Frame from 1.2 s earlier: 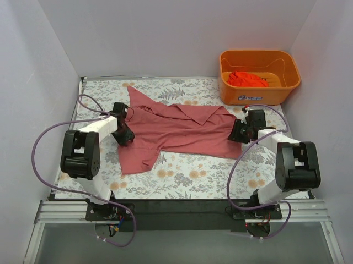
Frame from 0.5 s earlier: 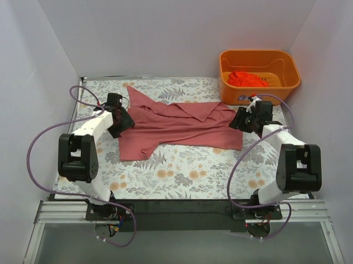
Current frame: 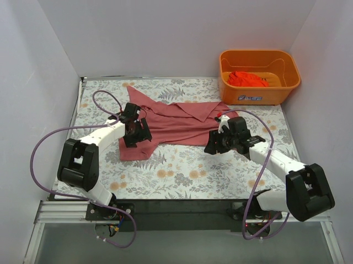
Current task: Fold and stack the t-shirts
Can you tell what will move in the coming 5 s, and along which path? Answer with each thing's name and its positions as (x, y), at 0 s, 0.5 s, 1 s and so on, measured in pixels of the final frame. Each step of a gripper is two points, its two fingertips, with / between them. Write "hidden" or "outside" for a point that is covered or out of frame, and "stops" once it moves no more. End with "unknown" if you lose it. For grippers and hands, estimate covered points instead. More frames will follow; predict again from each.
robot's left gripper: (137, 146)/(150, 140) (142, 149)/(155, 145) (150, 155)/(161, 152) (153, 168)/(164, 164) (123, 161)/(133, 154) (118, 165)/(128, 159) (121, 165)/(128, 160) (123, 163)/(126, 161) (122, 160)/(123, 159) (123, 156)/(124, 156) (123, 153)/(124, 152)
robot's right gripper: (205, 150)/(212, 148) (204, 151)/(213, 149) (205, 151)/(213, 149) (205, 151)/(214, 148) (209, 152)/(220, 149) (211, 151)/(224, 148) (211, 150)/(225, 148) (212, 150)/(226, 147) (231, 147)/(248, 150) (234, 149)/(246, 152) (236, 149)/(246, 152)

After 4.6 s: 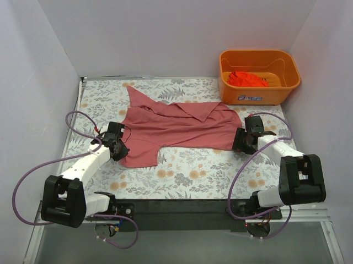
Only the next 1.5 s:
robot's right gripper: (234, 149)/(246, 152) (236, 148)/(246, 151) (235, 149)/(243, 151) (238, 148)/(238, 148)

